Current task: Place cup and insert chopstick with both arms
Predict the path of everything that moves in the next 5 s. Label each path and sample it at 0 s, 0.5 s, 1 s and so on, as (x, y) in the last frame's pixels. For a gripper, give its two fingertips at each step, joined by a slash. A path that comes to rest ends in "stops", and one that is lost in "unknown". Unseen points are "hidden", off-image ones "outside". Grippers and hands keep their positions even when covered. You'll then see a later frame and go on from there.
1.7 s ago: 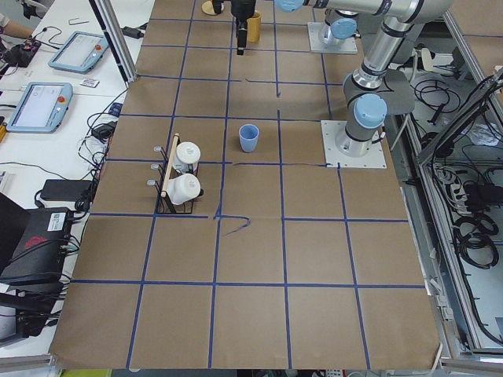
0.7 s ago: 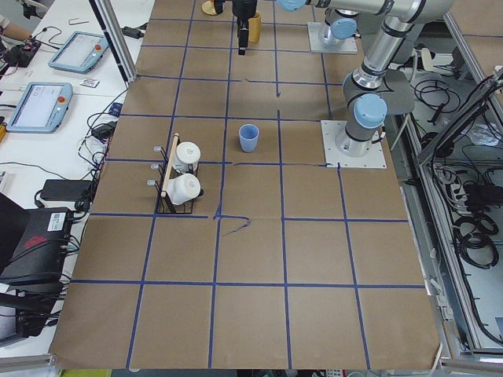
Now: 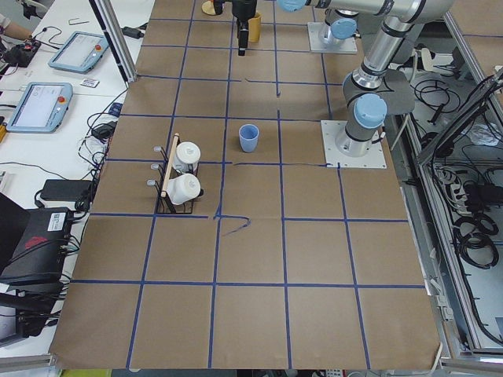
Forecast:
light blue cup: (249, 138) (249, 138) (249, 138) (249, 138) (249, 138) (249, 138) (249, 138) (248, 137) (242, 130) (232, 100) (221, 71)
right gripper: (241, 56)/(242, 50) (241, 56)/(242, 50) (241, 56)/(242, 50) (241, 56)/(242, 51) (240, 73)/(240, 68) (238, 103)/(238, 96) (242, 119)/(242, 113) (246, 131)/(245, 125) (241, 123)/(240, 119) (231, 93)/(231, 89) (221, 63)/(221, 59)

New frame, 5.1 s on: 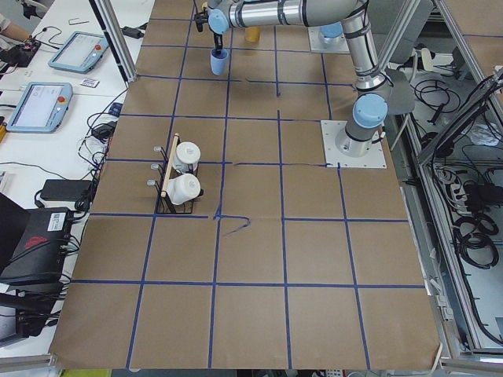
light blue cup: (219, 62) (216, 67) (213, 71) stops
pink chopstick: hidden hidden (248, 13) (250, 13) (252, 12) (254, 11) hidden hidden hidden (205, 37) (207, 40)
right gripper: (219, 55)/(219, 51) (216, 60)/(215, 56) (213, 65)/(212, 60) (216, 60)/(216, 56) (222, 52)/(221, 48) (228, 44)/(227, 40) (236, 50)/(236, 45) (241, 55)/(242, 50) stops

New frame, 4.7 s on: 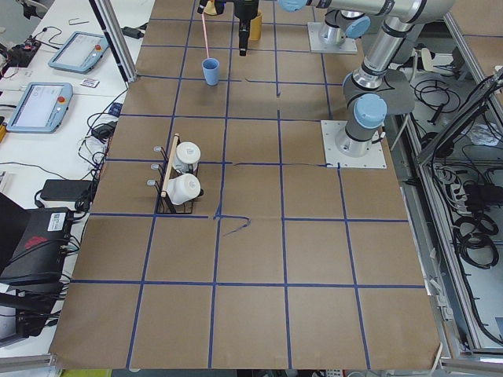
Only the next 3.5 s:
pink chopstick: (205, 37) (208, 43) (209, 49) (206, 56) stops
right gripper: (242, 56)/(243, 50) (243, 56)/(244, 51) (245, 57)/(246, 52) (249, 59)/(250, 53) stops

